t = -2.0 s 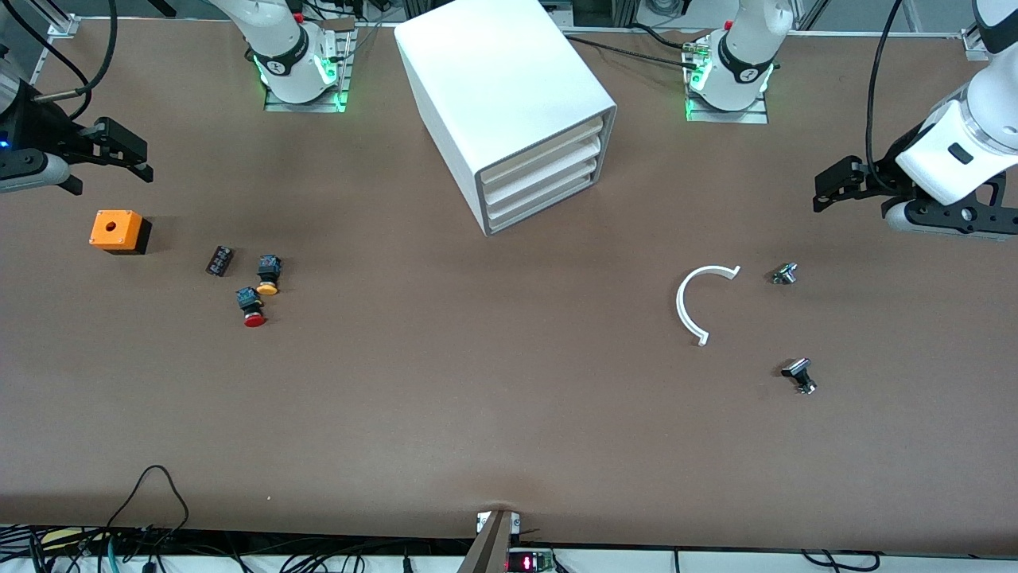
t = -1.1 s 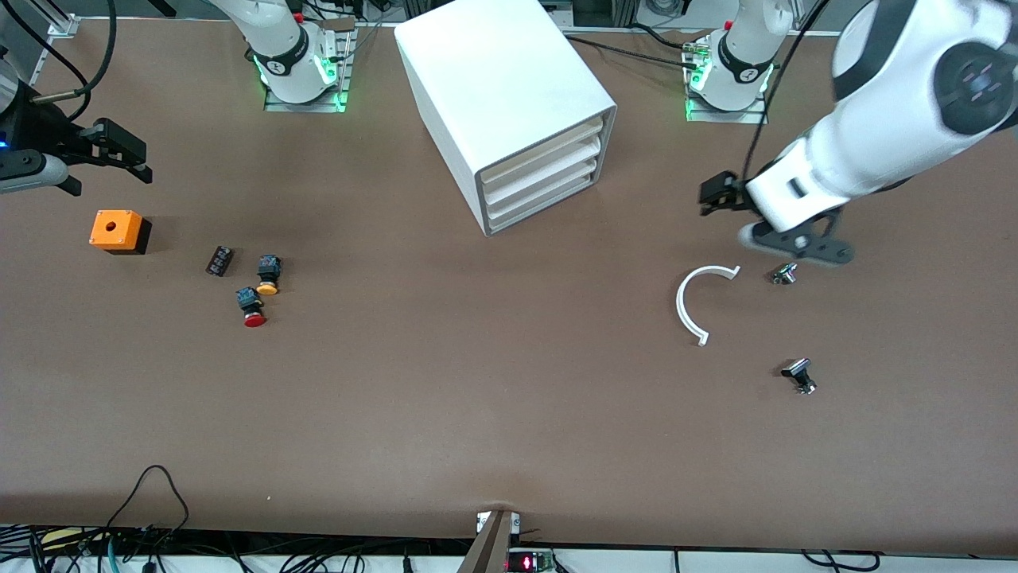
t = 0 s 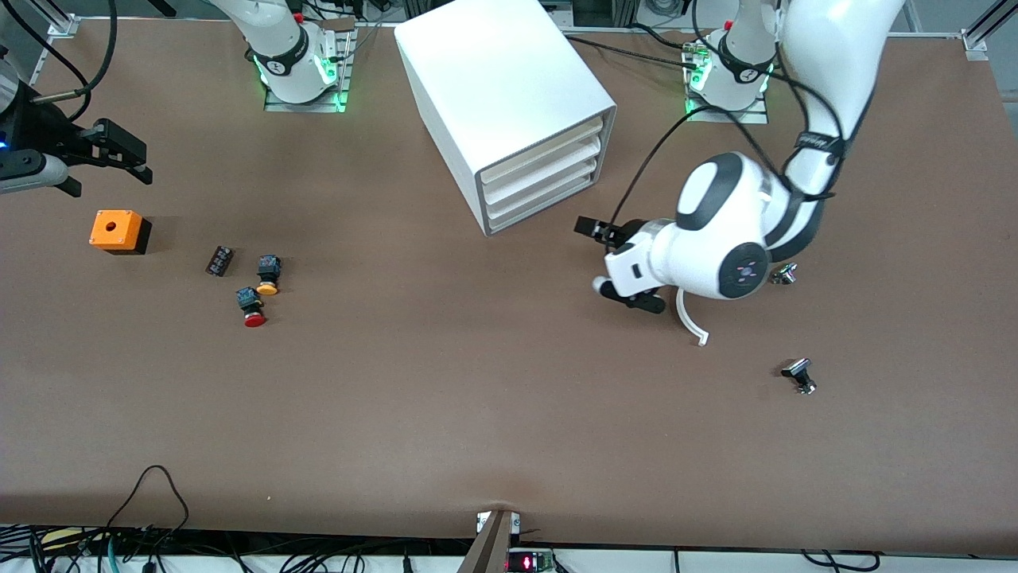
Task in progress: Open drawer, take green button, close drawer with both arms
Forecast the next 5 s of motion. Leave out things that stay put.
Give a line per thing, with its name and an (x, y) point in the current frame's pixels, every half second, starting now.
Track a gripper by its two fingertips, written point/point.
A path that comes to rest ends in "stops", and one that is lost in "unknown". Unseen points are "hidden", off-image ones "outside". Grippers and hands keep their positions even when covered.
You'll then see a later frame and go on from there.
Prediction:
white drawer: (522, 161) (522, 161) (522, 161) (522, 161) (522, 161) (522, 161) (522, 161) (526, 166) (536, 180) (546, 194) (554, 207)
robot's left gripper: (577, 226)/(616, 240) (538, 215)/(574, 228) (530, 203)/(566, 217) (529, 199)/(564, 213) (523, 191)/(557, 206) (525, 192)/(547, 201) (528, 192)/(539, 198) (531, 199)/(542, 204) (540, 215)/(551, 219) (556, 232)/(567, 235) (564, 247)/(575, 250)

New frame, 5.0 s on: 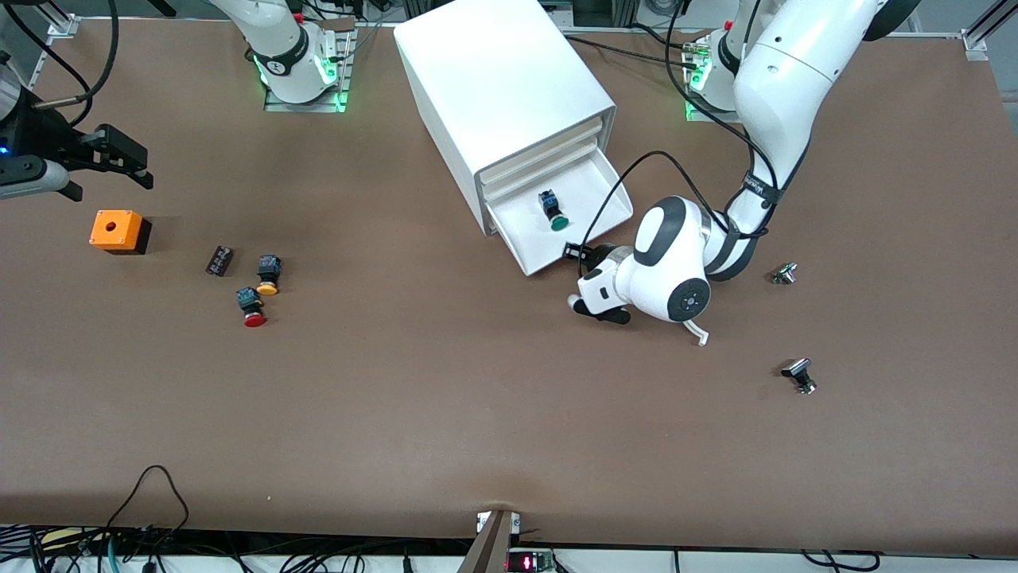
robot's left gripper: (563, 246)/(575, 250) (563, 253)/(575, 257) (558, 264)/(582, 269) (578, 297)/(617, 297) (660, 311)/(706, 303) (722, 314)/(770, 302) (737, 317)/(785, 304) stops
robot's right gripper: (82, 195)/(147, 184) (93, 214)/(156, 204) (127, 204)/(187, 190) (164, 204)/(221, 185) (220, 205)/(274, 184) (356, 205)/(412, 192) (472, 211)/(523, 205) (519, 220)/(565, 214) (532, 223)/(575, 216) (538, 227)/(567, 223) (546, 229)/(561, 227)

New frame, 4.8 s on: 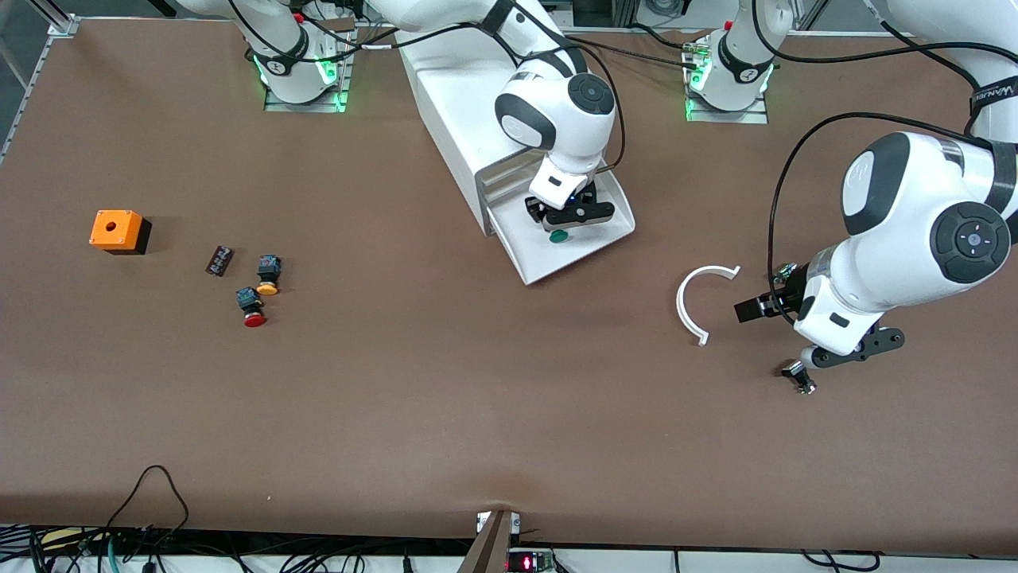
white drawer: (558, 215) (558, 215) (558, 215) (558, 215) (558, 215) (558, 215) (556, 212) (547, 198) (536, 182) (528, 170) (522, 161)
green push button: (555, 224) (537, 228) hidden hidden (210, 344) (198, 359) (188, 352) (186, 339) stops
robot's left gripper: (740, 313)/(789, 299) (732, 312)/(781, 297) (667, 317)/(711, 297) (618, 307)/(657, 285) (586, 291)/(622, 270) (572, 287)/(606, 266) (560, 278)/(595, 257) (548, 262)/(583, 242) (541, 242)/(576, 224) (535, 232)/(571, 215) (526, 221)/(562, 205)
robot's right gripper: (545, 228)/(559, 226) (531, 228)/(546, 227) (442, 247)/(460, 242) (291, 291)/(308, 282) (209, 330)/(224, 320) (192, 364)/(205, 354) (185, 353)/(197, 343) (178, 342)/(193, 330) (185, 341)/(221, 316) (193, 335)/(229, 313) (172, 325)/(214, 302)

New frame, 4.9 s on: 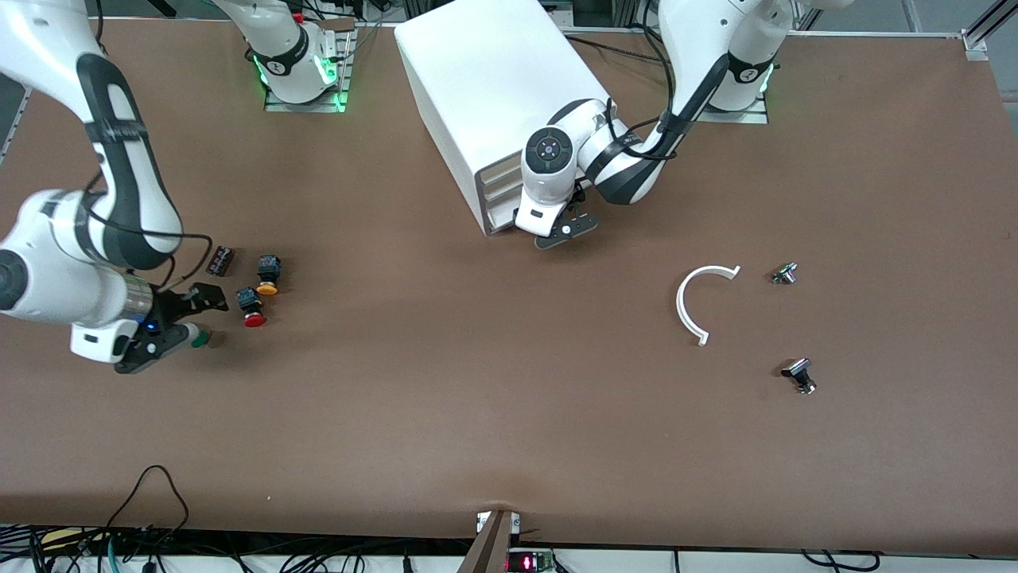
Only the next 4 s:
robot's left gripper: (528, 223)/(564, 207) (522, 216)/(559, 201) (527, 226)/(563, 208) (578, 281)/(613, 255) (620, 303)/(654, 273) (687, 306)/(726, 277) (765, 283)/(814, 261) (837, 233)/(898, 225) (856, 203)/(922, 209)
robot's right gripper: (181, 329)/(221, 306) (126, 296)/(176, 271) (84, 241)/(143, 215) (62, 231)/(127, 208) (108, 205)/(172, 191) (100, 191)/(165, 179) (100, 188)/(165, 176) (89, 191)/(154, 177) (90, 192)/(156, 178)

